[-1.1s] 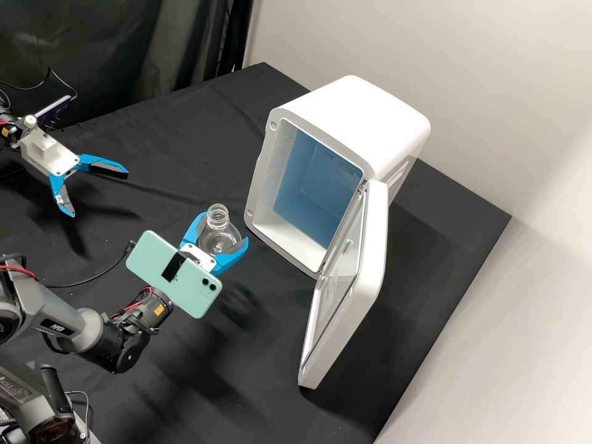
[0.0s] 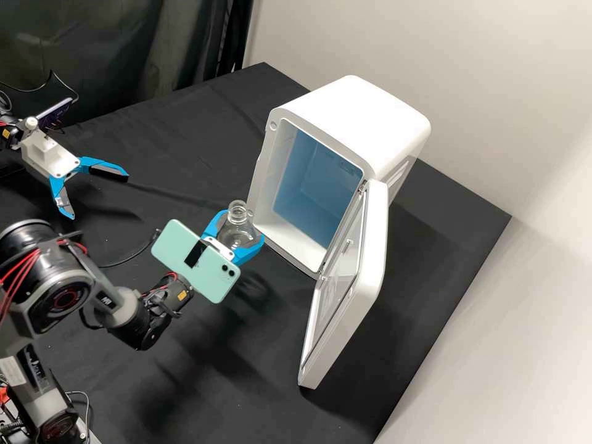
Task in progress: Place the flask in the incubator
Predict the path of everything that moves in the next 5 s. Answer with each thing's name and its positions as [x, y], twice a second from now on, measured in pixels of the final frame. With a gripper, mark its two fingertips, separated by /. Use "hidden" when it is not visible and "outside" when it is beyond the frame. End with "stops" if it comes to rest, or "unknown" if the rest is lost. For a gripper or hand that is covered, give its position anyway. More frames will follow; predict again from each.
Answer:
clear flask: [238, 228] [263, 220] [287, 212] [306, 207] [323, 197] [336, 190] [338, 186] [314, 194] [311, 198] [316, 200] [317, 200]
robot's left gripper: [71, 214]/[124, 174] [72, 218]/[125, 178] [76, 223]/[128, 183] [75, 228]/[127, 188] stops
robot's right gripper: [244, 236] [280, 224] [311, 219] [342, 203] [350, 195] [316, 204] [324, 211] [328, 214] [322, 212] [327, 218] [329, 222]

